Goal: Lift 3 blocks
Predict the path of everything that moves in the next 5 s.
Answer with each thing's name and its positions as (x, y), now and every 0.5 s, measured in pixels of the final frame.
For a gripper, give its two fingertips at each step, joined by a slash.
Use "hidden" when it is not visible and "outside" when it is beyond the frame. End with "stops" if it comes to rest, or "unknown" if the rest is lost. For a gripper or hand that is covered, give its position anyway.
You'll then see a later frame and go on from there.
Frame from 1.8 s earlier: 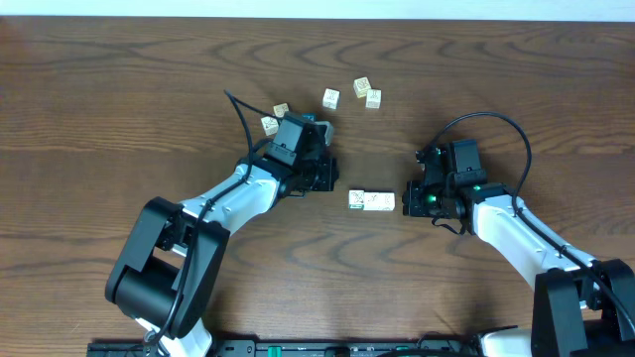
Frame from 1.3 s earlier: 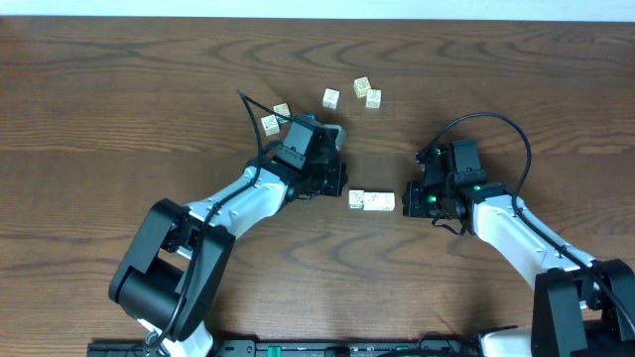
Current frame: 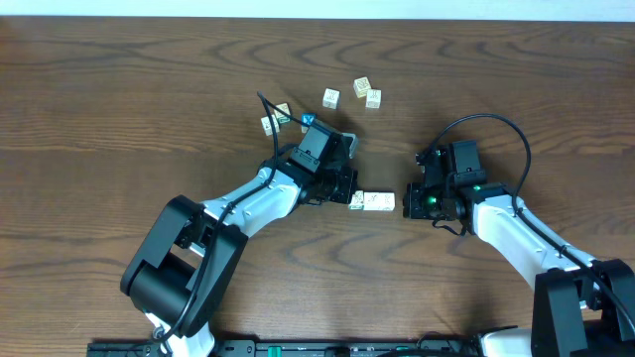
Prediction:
robot's left gripper: (355, 187)/(357, 187) (355, 187)/(356, 187) (352, 180)/(353, 180) (331, 189)/(332, 189) (343, 197)/(344, 197) (348, 192)/(350, 192) (348, 193)/(349, 193) (346, 193)/(348, 193) stops
robot's right gripper: (404, 202)/(404, 202) (404, 202)/(404, 202) (404, 202)/(404, 202) (406, 203)/(406, 203) (406, 203)/(406, 203) (406, 203)/(406, 203) (406, 205)/(406, 205) (393, 208)/(393, 208) (399, 205)/(399, 205) (398, 201)/(398, 201) (390, 202)/(390, 202)

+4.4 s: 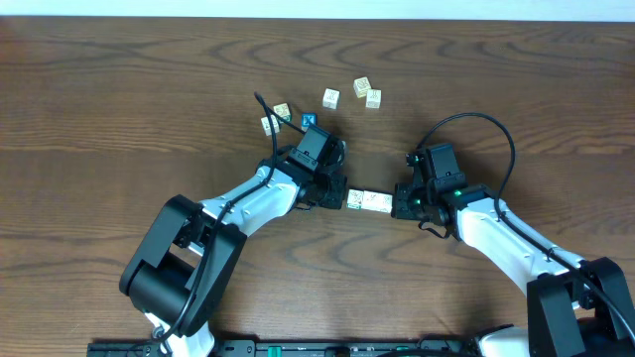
robot's right gripper: (398, 201)/(398, 201) (391, 202)/(391, 202) (391, 205)/(391, 205) (393, 204)/(393, 204) (390, 204)/(390, 204) (390, 200)/(390, 200) (389, 198)/(389, 198) stops

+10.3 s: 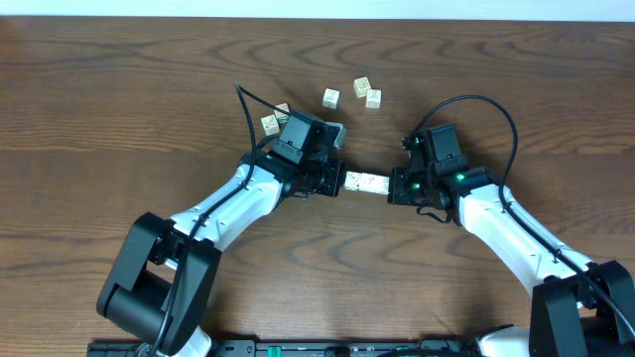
white block with green print: (352, 180) (353, 178) (354, 176) (354, 174) (355, 172) (355, 169) (355, 168) (355, 167) stops
white picture block: (368, 182) (369, 180) (370, 177) (370, 176) (370, 175) (371, 172) (371, 170) (371, 169) (371, 168) stops
white picture block: (383, 184) (384, 182) (384, 179) (385, 178) (385, 177) (386, 175) (386, 173) (387, 171) (387, 170) stops
robot's left gripper: (346, 178)/(347, 178) (347, 175)/(348, 175) (348, 172)/(349, 172) (348, 171)/(349, 172) (348, 171)/(349, 172) (349, 164)/(351, 164) stops
robot's right gripper: (390, 187)/(390, 187) (391, 185)/(391, 185) (391, 181)/(391, 181) (392, 179)/(392, 179) (392, 179)/(392, 179) (393, 177)/(393, 177) (393, 176)/(393, 176) (394, 173)/(394, 173) (394, 169)/(394, 169) stops

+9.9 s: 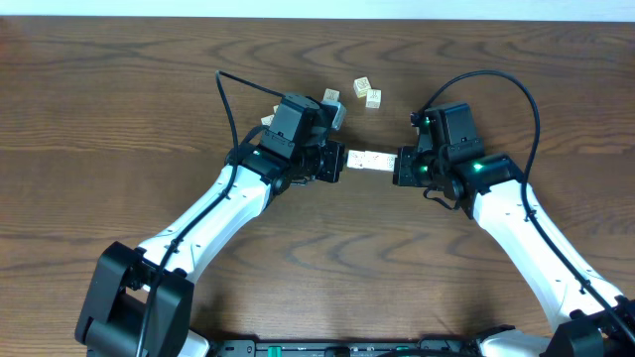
white block with green print: (355, 159) (355, 161) (355, 162) (356, 162) (356, 163) (356, 163) (355, 166) (356, 169) (353, 171) stops
white picture block: (372, 160) (372, 162) (372, 163) (372, 163) (372, 164) (372, 164) (372, 166) (372, 170) stops
white picture block: (388, 162) (388, 163) (388, 164) (387, 165) (387, 166) (387, 166) (387, 167) (385, 171) stops
robot's left gripper: (348, 157)/(350, 157) (348, 160)/(349, 160) (348, 160)/(350, 160) (348, 160)/(350, 160) (348, 160)/(350, 160) (348, 160)/(350, 161) (348, 164)/(349, 165) (349, 167)/(350, 167) (346, 170)/(347, 170) stops
robot's right gripper: (396, 164)/(396, 164) (396, 165)/(396, 165) (396, 166)/(396, 166) (394, 168)/(394, 168) (394, 167)/(394, 167) (394, 167)/(394, 167) (396, 168)/(396, 168) (394, 172)/(394, 172) stops

